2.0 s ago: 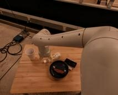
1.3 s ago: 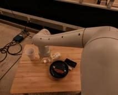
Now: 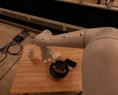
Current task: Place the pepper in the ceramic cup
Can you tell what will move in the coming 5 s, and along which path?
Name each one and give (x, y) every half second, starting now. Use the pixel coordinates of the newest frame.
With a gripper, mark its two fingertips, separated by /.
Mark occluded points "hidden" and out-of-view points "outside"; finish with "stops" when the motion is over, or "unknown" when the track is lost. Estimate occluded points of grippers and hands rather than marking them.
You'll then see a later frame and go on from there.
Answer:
dark red pepper: (59, 71) (59, 71) (59, 71) (59, 71) (59, 71) (59, 71) (59, 71) (59, 70) (59, 65) (56, 58) (51, 53)
robot's right gripper: (43, 64)/(55, 62) (55, 68)/(66, 65) (58, 68)/(66, 63) (55, 71)/(62, 64) (55, 73)/(62, 66) (56, 75)/(62, 68) (56, 75)/(62, 69) (59, 72)/(60, 71) (58, 68)/(59, 67) (56, 58)/(56, 58) (50, 53)/(50, 53)

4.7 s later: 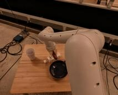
dark red pepper: (54, 55) (48, 52) (42, 49) (35, 46) (33, 47) (31, 49) (30, 50) (30, 51) (29, 52) stops
robot's right gripper: (54, 56)/(54, 55) (47, 50)/(47, 50) (40, 46)/(41, 45) (34, 46)/(34, 45) (31, 45)/(31, 44) (29, 47)/(29, 47) (26, 51)/(30, 48) (24, 52)/(32, 46) stops

